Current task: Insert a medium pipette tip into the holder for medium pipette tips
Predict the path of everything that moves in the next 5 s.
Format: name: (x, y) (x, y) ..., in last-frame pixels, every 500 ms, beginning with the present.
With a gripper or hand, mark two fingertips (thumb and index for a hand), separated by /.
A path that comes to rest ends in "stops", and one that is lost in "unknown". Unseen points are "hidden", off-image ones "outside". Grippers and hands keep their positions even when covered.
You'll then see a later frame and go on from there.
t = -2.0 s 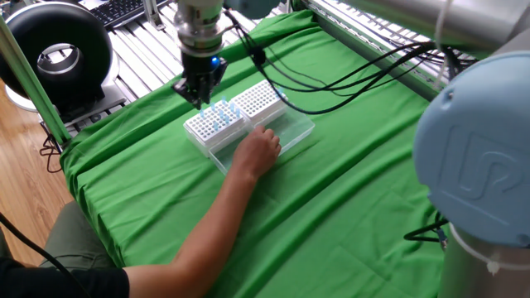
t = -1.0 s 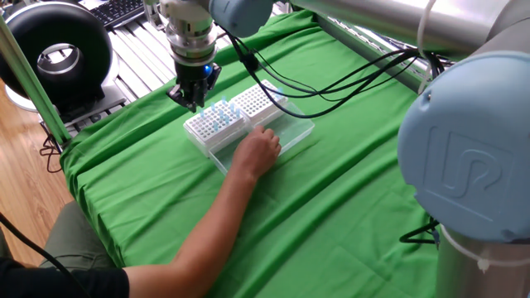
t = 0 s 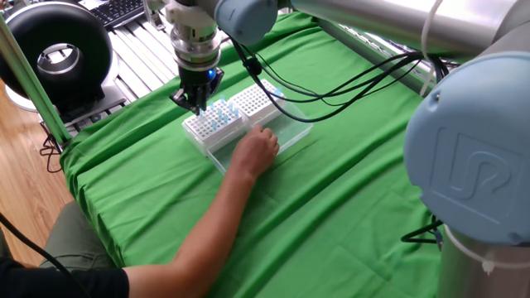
white pipette tip box with clear lid: (222, 137) (221, 137) (224, 136) (226, 136) (226, 137) (225, 138) (222, 138) (218, 137) (213, 132) (210, 129) (210, 129)
light blue pipette tip: (203, 117) (202, 117) (204, 115) (206, 112) (206, 108) (210, 103) (219, 95) (229, 90) (245, 87) (258, 84) (263, 87)
light blue pipette tip: (214, 127) (214, 127) (217, 126) (218, 126) (219, 127) (217, 127) (214, 127) (210, 125) (204, 119) (200, 115) (200, 115)
light blue pipette tip: (212, 109) (211, 109) (215, 107) (217, 107) (217, 109) (216, 109) (212, 109) (210, 107) (207, 102) (205, 99) (205, 99)
human hand: (249, 133)/(258, 125) (248, 133)/(258, 125) (251, 134)/(260, 126) (252, 135)/(262, 126) (253, 135)/(262, 127) (251, 135)/(260, 126) (248, 134)/(257, 125) (244, 133)/(253, 125) (238, 131)/(247, 123) (234, 129)/(243, 123) (234, 151)/(245, 143)
gripper: (195, 114)/(202, 110) (198, 114)/(200, 112) (203, 110)/(203, 109) (203, 105)/(204, 105) (203, 101)/(203, 101) (204, 96)/(204, 95) (209, 88)/(209, 88) (233, 74)/(233, 74) (252, 73)/(253, 73) (256, 76)/(257, 75) (259, 78)/(259, 78)

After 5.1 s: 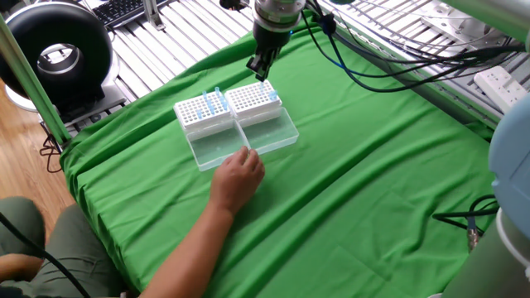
light blue pipette tip: (263, 88) (267, 91) (268, 94) (269, 97) (270, 100) stops
human hand: (234, 155)/(245, 147) (234, 155)/(245, 147) (234, 155)/(245, 148) (233, 156)/(244, 149) (233, 157)/(244, 150) (225, 156)/(235, 150) (214, 155)/(225, 150) stops
gripper: (260, 79)/(260, 79) (264, 81)/(264, 81) (267, 84)/(267, 84) (265, 91)/(269, 86) (266, 96)/(271, 88) (254, 98)/(260, 90) (226, 105)/(234, 97) (202, 113)/(211, 106) (190, 117)/(200, 110) stops

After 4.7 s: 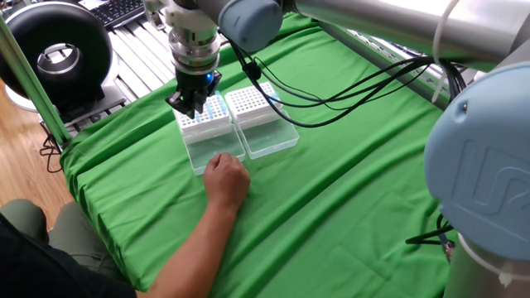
light blue pipette tip: (199, 118) (199, 118) (199, 118) (200, 117) (201, 117) (202, 116) (206, 108) (221, 97) (242, 87) (258, 90) (262, 93)
human hand: (213, 159)/(223, 152) (213, 159)/(223, 152) (213, 159)/(223, 152) (217, 157)/(227, 152) (221, 156)/(231, 152) (224, 155)/(234, 151) (223, 154)/(233, 151) (223, 154)/(233, 151) (226, 153)/(238, 150) (238, 151)/(257, 146) (237, 150)/(254, 147)
gripper: (190, 118)/(199, 112) (191, 117)/(200, 111) (193, 119)/(201, 114) (198, 119)/(200, 117) (201, 118)/(201, 117) (201, 110)/(202, 110) (202, 101)/(202, 101) (217, 87)/(217, 86) (238, 78)/(239, 78) (254, 81)/(255, 81) (259, 85)/(260, 85)

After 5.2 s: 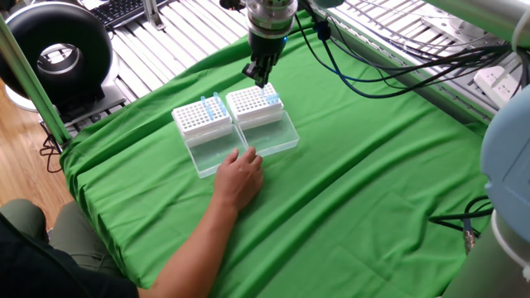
gripper: (260, 85)/(260, 85) (259, 86)/(260, 86) (259, 87)/(260, 87) (256, 93)/(262, 87) (255, 98)/(262, 89) (240, 98)/(247, 90) (216, 101)/(224, 94) (203, 103)/(211, 96) (198, 102)/(206, 96) (198, 103)/(206, 97) (198, 105)/(205, 100)

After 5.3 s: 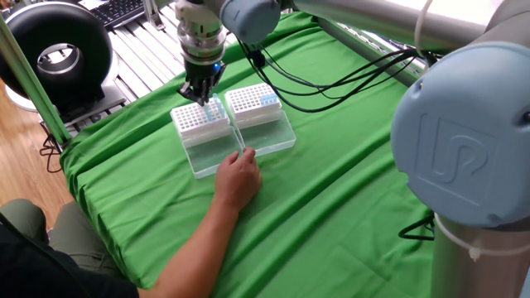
light blue pipette tip: (205, 106) (207, 105) (211, 103) (210, 101) (207, 98) (211, 94) (222, 90) (241, 89) (254, 91) (258, 92) (260, 94)
human hand: (237, 152)/(250, 148) (239, 155)/(252, 150) (241, 157)/(253, 151) (241, 157)/(253, 151) (239, 156)/(252, 151) (246, 151)/(262, 150) (261, 139)/(287, 148) (275, 135)/(297, 135) (232, 157)/(259, 161) (224, 165)/(248, 166) (232, 166)/(251, 163)
gripper: (202, 104)/(204, 103) (206, 102)/(207, 102) (210, 96)/(210, 96) (207, 93)/(207, 93) (204, 90)/(204, 90) (205, 85)/(205, 85) (218, 80)/(219, 80) (240, 80)/(240, 80) (253, 83)/(253, 82) (258, 84)/(258, 84) (258, 86)/(259, 86)

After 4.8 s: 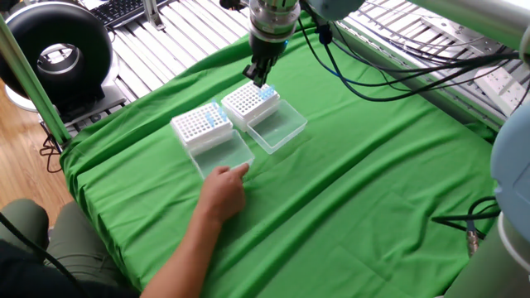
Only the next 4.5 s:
human hand: (227, 167)/(247, 165) (241, 164)/(256, 159) (242, 163)/(257, 158) (241, 164)/(256, 157) stops
gripper: (258, 85)/(258, 85) (257, 89)/(260, 86) (254, 96)/(261, 88) (242, 102)/(249, 94) (218, 111)/(226, 105) (204, 118)/(212, 112) (202, 117)/(211, 111) (205, 115)/(213, 110) (209, 117)/(214, 113) (213, 115)/(214, 115)

